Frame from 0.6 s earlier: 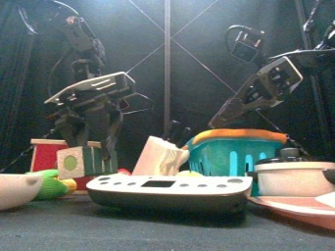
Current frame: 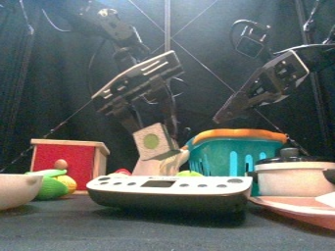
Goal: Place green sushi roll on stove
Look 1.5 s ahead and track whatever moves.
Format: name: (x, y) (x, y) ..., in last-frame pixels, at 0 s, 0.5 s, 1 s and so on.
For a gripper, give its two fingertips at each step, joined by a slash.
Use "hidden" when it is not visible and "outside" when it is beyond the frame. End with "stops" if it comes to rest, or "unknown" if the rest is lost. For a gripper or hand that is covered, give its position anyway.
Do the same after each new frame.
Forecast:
green wooden sushi roll: (156, 143) (167, 152) (168, 151) (175, 152)
left gripper: (147, 146)/(175, 137) (153, 153)/(185, 145) (152, 153)/(187, 147) (159, 156)/(193, 146)

